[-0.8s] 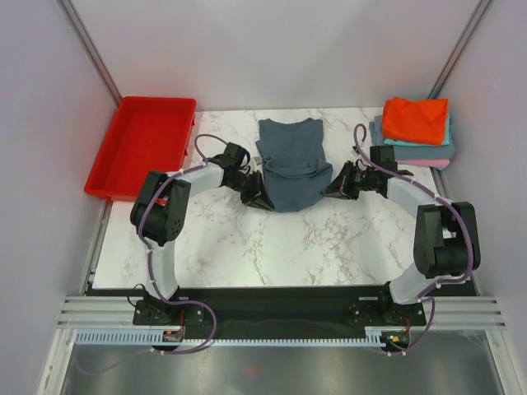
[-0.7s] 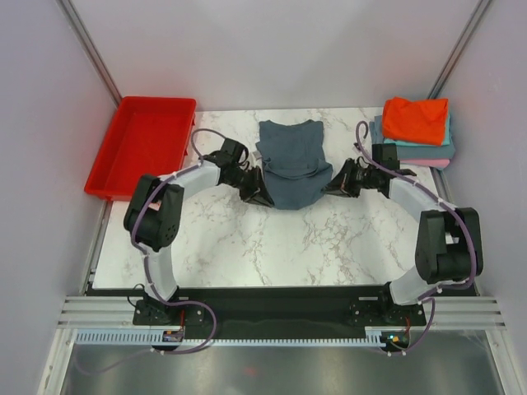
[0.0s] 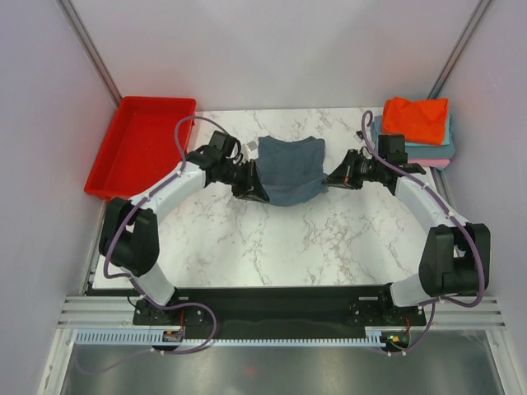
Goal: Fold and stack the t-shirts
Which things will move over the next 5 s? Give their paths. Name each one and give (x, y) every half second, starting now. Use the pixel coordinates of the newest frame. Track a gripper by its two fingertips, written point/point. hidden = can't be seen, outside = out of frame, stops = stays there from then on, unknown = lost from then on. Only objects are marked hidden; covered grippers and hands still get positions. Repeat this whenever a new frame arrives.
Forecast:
slate blue t-shirt: (291, 170) (291, 167) (292, 168) (290, 163) (288, 157) stops
robot's left gripper: (267, 200)/(268, 200) (266, 184)/(267, 184) (266, 168)/(266, 168) (264, 148)/(264, 148) (244, 124)/(265, 122) (248, 150)/(263, 146) (253, 159)/(267, 154) (252, 152)/(266, 148) (246, 142)/(261, 140) (243, 147)/(258, 145) (241, 154)/(257, 152)
robot's right gripper: (323, 182)/(323, 182) (322, 169)/(322, 169) (318, 153)/(318, 153) (312, 139)/(312, 139) (312, 117)/(322, 120) (303, 142)/(311, 147) (301, 148)/(310, 153) (304, 145)/(315, 148) (322, 144)/(335, 148) (316, 151)/(326, 156) (306, 151)/(314, 156)

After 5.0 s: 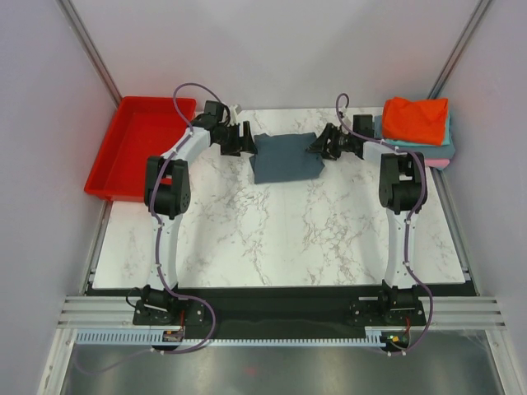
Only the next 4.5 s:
slate blue t-shirt: (287, 158) (283, 159) (317, 140) (351, 121) (384, 100) (398, 92) (429, 98) (426, 112) (425, 105) (422, 108)
robot's left gripper: (241, 155)/(257, 153) (240, 159)/(256, 157) (241, 159)/(256, 157) (242, 160)/(257, 157) (244, 160)/(259, 158) (247, 161)/(262, 159) (255, 163)/(270, 163) (256, 169)/(273, 170) (261, 173)/(278, 176) (261, 162)/(279, 166)
robot's right gripper: (306, 152)/(313, 156) (308, 156)/(308, 156) (334, 109)/(335, 109) (363, 104)/(364, 104) (394, 83)/(395, 83) (416, 77)/(417, 77) (457, 88)/(458, 88) (444, 107)/(445, 107) (451, 96)/(452, 96) (438, 87)/(463, 92)

